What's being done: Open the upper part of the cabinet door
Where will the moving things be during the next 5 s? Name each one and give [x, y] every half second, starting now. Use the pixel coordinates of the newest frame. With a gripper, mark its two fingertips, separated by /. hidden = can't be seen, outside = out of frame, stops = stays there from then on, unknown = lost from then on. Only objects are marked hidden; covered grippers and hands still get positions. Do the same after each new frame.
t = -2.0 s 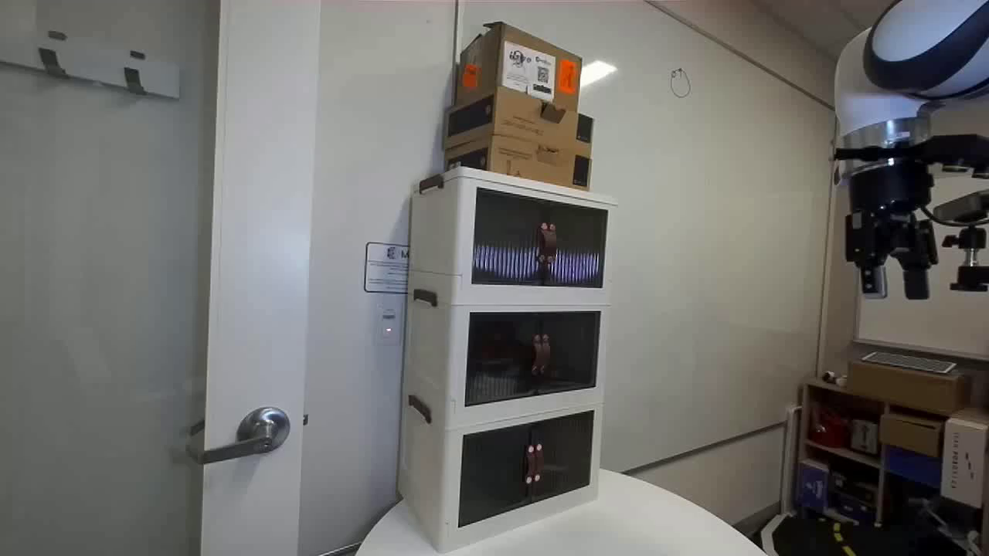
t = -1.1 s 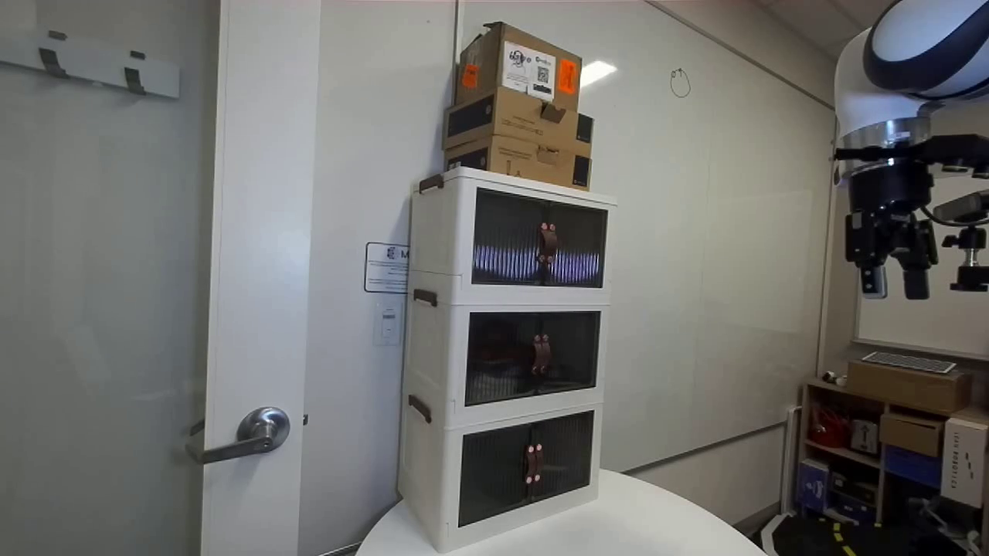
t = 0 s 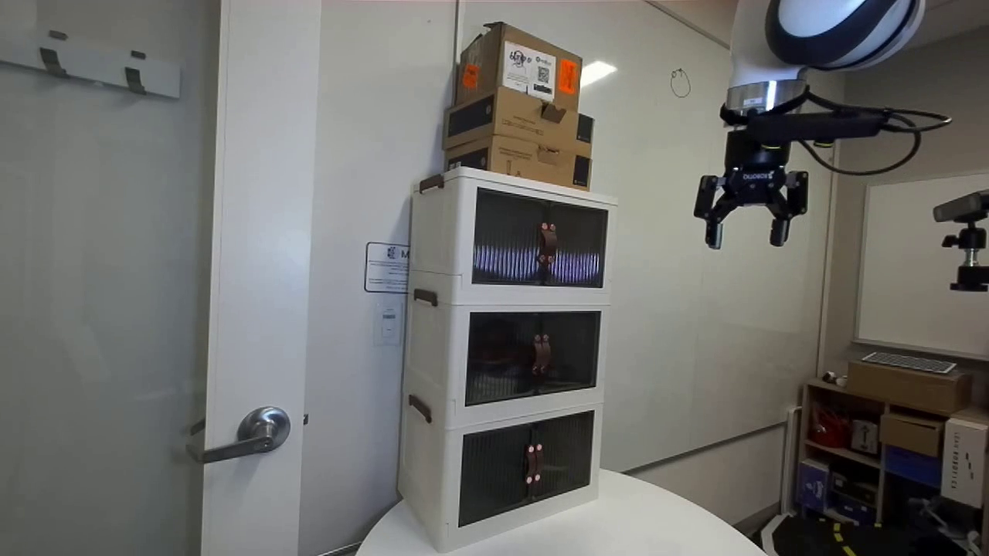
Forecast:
gripper: [772, 244]/[715, 248] [726, 235]/[674, 241] [676, 228]/[627, 235] [657, 217]/[610, 223] [645, 204]/[604, 205] [618, 210]/[586, 205] [610, 219]/[590, 208] [609, 230]/[599, 217] [606, 230]/[597, 219] [586, 230]/[581, 225] [594, 218]/[587, 215]

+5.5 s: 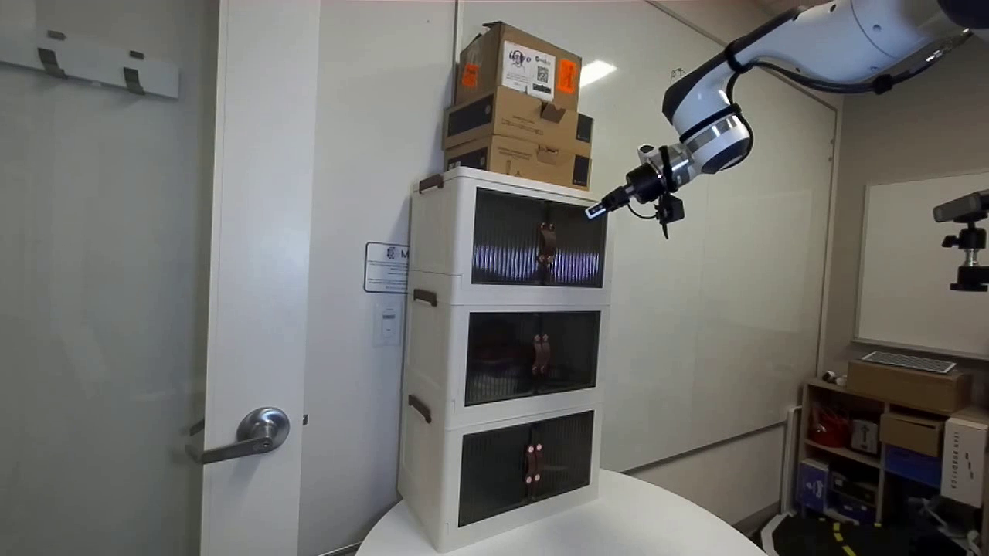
gripper: [586, 221]/[587, 218] [587, 230]/[591, 224] [576, 235]/[576, 229] [566, 250]/[565, 246] [564, 243]/[562, 240] [556, 242]/[555, 239] [552, 246]/[552, 241] [550, 248]/[551, 243] [546, 250]/[549, 245] [549, 251]/[554, 245] [559, 252]/[567, 245]

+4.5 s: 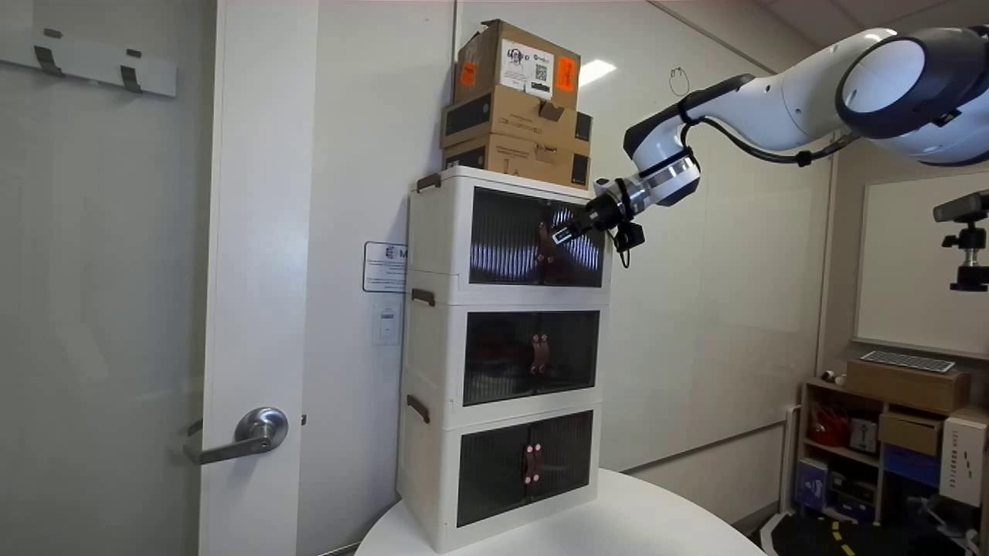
dark ribbed cabinet door with strap handle: [576, 246] [582, 244] [590, 244] [598, 244] [604, 244] stops
gripper: [549, 251]/[554, 245] [560, 252]/[567, 245] [576, 257]/[583, 248] [596, 255]/[592, 246] [622, 250]/[604, 240] [650, 242]/[620, 232] [676, 204]/[637, 201] [664, 169]/[626, 169] [613, 199]/[578, 207] [575, 212]/[539, 223] [583, 216]/[547, 231]

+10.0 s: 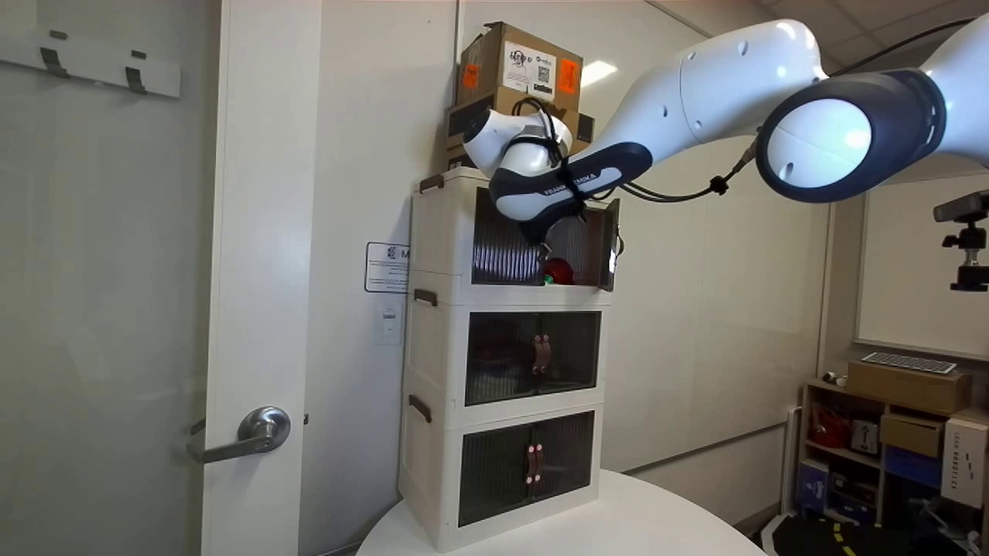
gripper: [583, 222]/[553, 246] [578, 227]/[547, 251] [577, 223]/[545, 243] [580, 222]/[549, 241] [582, 223]/[551, 241] [588, 225]/[554, 242] [606, 231]/[573, 250] [597, 229]/[563, 247] [587, 225]/[554, 243] [586, 231]/[554, 249] [577, 235]/[545, 254]

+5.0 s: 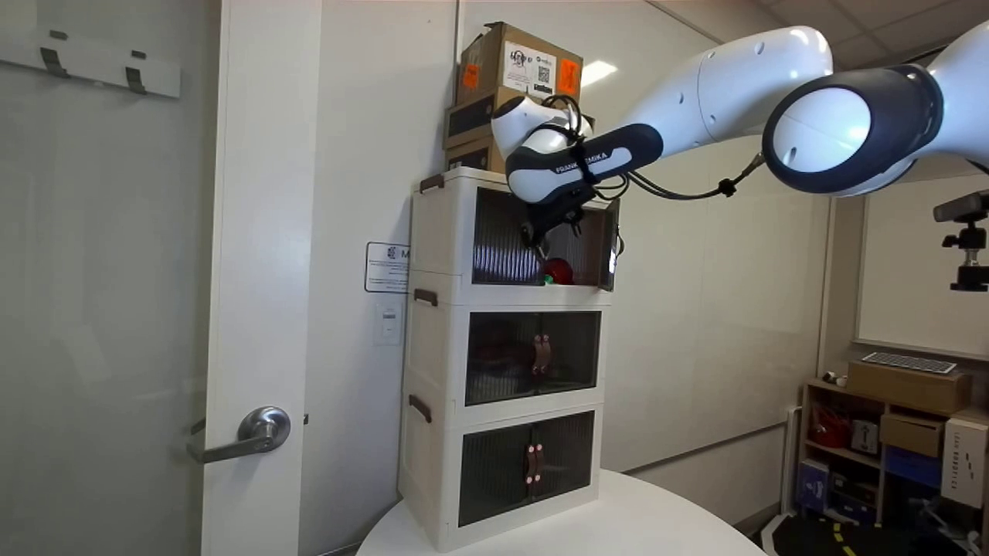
gripper: [577, 235]/[545, 254] [577, 224]/[545, 241] [578, 224]/[546, 241] [589, 223]/[556, 241] [598, 223]/[564, 241] [587, 231]/[552, 247] [548, 235]/[510, 248] [553, 222]/[516, 235] [581, 190]/[547, 202] [603, 179]/[575, 192] [621, 207]/[601, 218]

